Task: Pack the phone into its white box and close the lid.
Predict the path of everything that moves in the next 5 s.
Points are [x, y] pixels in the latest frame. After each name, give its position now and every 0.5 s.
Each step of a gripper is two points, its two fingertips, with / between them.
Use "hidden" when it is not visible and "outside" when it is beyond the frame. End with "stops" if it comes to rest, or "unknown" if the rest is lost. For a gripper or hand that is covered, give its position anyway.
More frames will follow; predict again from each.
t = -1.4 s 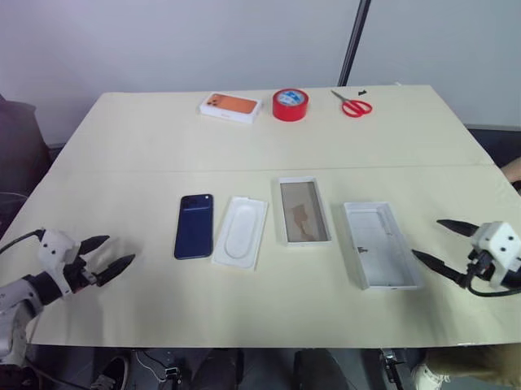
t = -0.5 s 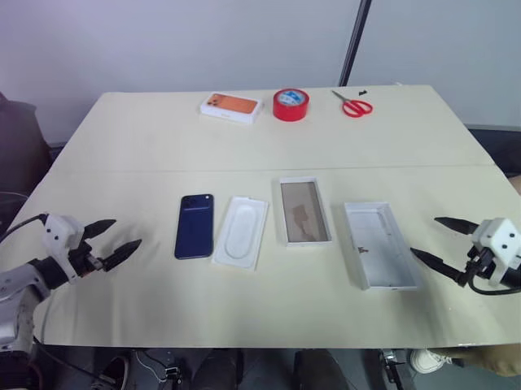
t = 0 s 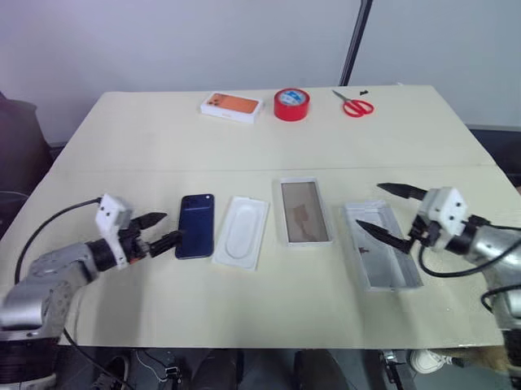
white insert tray: [241, 232] [241, 232] [241, 232] [243, 232] [242, 228] [236, 213] [240, 204] [251, 198] [256, 200] [259, 208] [261, 212]
white box base with brown interior: [304, 211] [304, 211] [304, 211] [304, 211] [304, 211] [304, 211] [292, 212] [272, 213] [263, 213] stops
left gripper: [168, 214]/[185, 232] [195, 219]/[207, 230] [222, 224]/[230, 227] [240, 230]/[244, 228] [230, 229]/[234, 228] [223, 214]/[226, 212] [225, 206]/[229, 205] [235, 201]/[238, 199] [233, 198]/[240, 197] [219, 190]/[237, 193] [194, 192]/[218, 200]
right gripper: [376, 184]/[355, 219] [366, 186]/[345, 221] [356, 188]/[335, 222] [348, 189]/[327, 222] [328, 197]/[310, 231] [301, 222]/[296, 255] [291, 232]/[289, 256] [281, 222]/[277, 249] [285, 211]/[280, 234] [267, 199]/[264, 209] [254, 200]/[252, 203]

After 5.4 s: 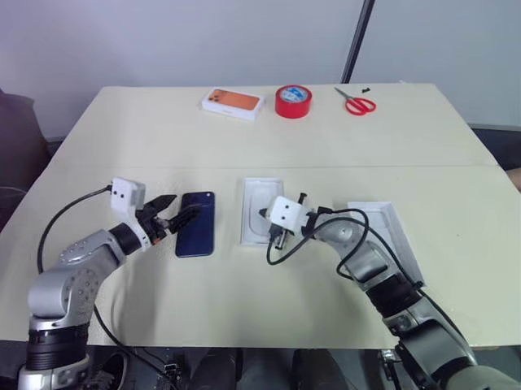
dark blue phone: [195, 226] [195, 226] [195, 226] [195, 226] [195, 224] [195, 223] [194, 223] [194, 225] [197, 223] [192, 206] [201, 202]
left gripper: [177, 195]/[202, 206] [177, 193]/[202, 202] [176, 210]/[185, 210] [179, 221]/[180, 215] [186, 223]/[189, 217] [193, 225]/[198, 219] [199, 232]/[207, 225] [198, 238]/[205, 232] [202, 239]/[208, 234] [200, 223]/[204, 218] [209, 219]/[213, 214]
right gripper: [260, 210]/[259, 213] [260, 210]/[258, 212] [229, 207]/[228, 210] [205, 217]/[204, 220] [209, 219]/[208, 222] [212, 221]/[211, 224] [212, 223]/[211, 227] [212, 223]/[211, 227] [198, 197]/[196, 201] [239, 216]/[236, 238] [254, 232]/[253, 245]

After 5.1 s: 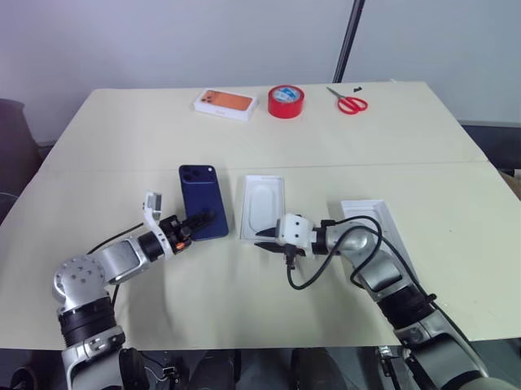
dark blue phone: [204, 202] [211, 197] [228, 201] [246, 211] [253, 219] [252, 221] [261, 222] [290, 222] [306, 223] stops
white insert tray: [263, 208] [263, 206] [254, 217] [252, 221] [253, 221] [253, 221] [261, 222] [290, 222] [306, 224] stops
white box base with brown interior: [263, 209] [263, 208] [254, 218] [252, 223] [253, 223] [253, 223] [261, 223] [290, 223] [306, 225] stops
left gripper: [212, 219]/[216, 214] [218, 214]/[222, 210] [233, 219]/[238, 214] [240, 225]/[247, 219] [236, 227]/[243, 221] [225, 219]/[230, 214] [236, 226]/[239, 224] [265, 228]/[268, 225] [281, 230]/[284, 228] [264, 219]/[276, 222] [240, 202]/[252, 217]
right gripper: [255, 234]/[254, 244] [255, 237]/[254, 241] [258, 233]/[256, 256] [273, 226]/[269, 256] [281, 222]/[277, 251] [282, 222]/[280, 235] [284, 219]/[283, 221] [312, 219]/[311, 222] [329, 224]/[328, 227] [349, 211]/[340, 233] [370, 218]/[349, 236]

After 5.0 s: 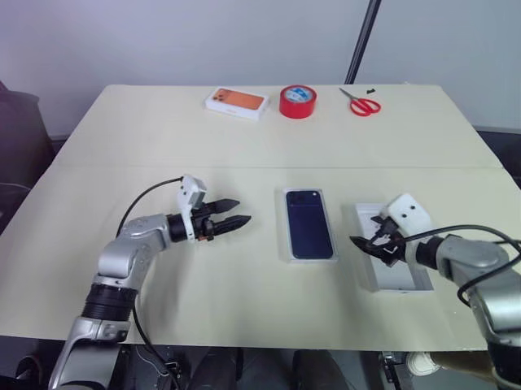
white box lid with blue phone picture: [392, 247] [392, 247] [392, 247] [392, 247] [392, 247] [369, 238] [322, 221] [276, 203] [259, 201] [272, 211] [286, 221]
left gripper: [240, 202]/[252, 217] [234, 210]/[241, 230] [241, 229]/[243, 258] [247, 238]/[249, 268] [249, 238]/[252, 268] [245, 231]/[249, 259] [233, 219]/[241, 244] [222, 208]/[232, 229] [228, 204]/[239, 222] [250, 211]/[259, 219] [271, 218]/[279, 216]
right gripper: [370, 218]/[349, 236] [388, 245]/[359, 258] [375, 232]/[361, 251] [372, 243]/[358, 268] [363, 242]/[359, 273] [340, 242]/[347, 267] [307, 241]/[307, 251] [274, 239]/[267, 236] [273, 228]/[262, 220] [310, 200]/[295, 196] [347, 173]/[329, 173]

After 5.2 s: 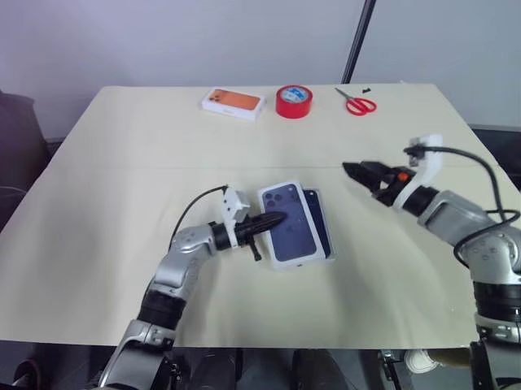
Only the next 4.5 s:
white box lid with blue phone picture: [291, 225] [291, 226] [296, 226] [304, 224] stops
left gripper: [280, 221]/[287, 215] [273, 223]/[278, 218] [267, 228]/[270, 225] [277, 225]/[280, 222] [279, 219]/[282, 217] [280, 215]/[283, 212] [279, 205]/[282, 203] [275, 185]/[279, 183] [283, 199]/[289, 200] [272, 190]/[289, 203]
right gripper: [361, 162]/[342, 163] [340, 182]/[330, 186] [320, 205]/[318, 208] [327, 205]/[325, 207] [329, 205]/[327, 207] [328, 200]/[327, 203] [328, 194]/[326, 197] [325, 190]/[323, 193] [320, 212]/[314, 217] [329, 194]/[309, 213]

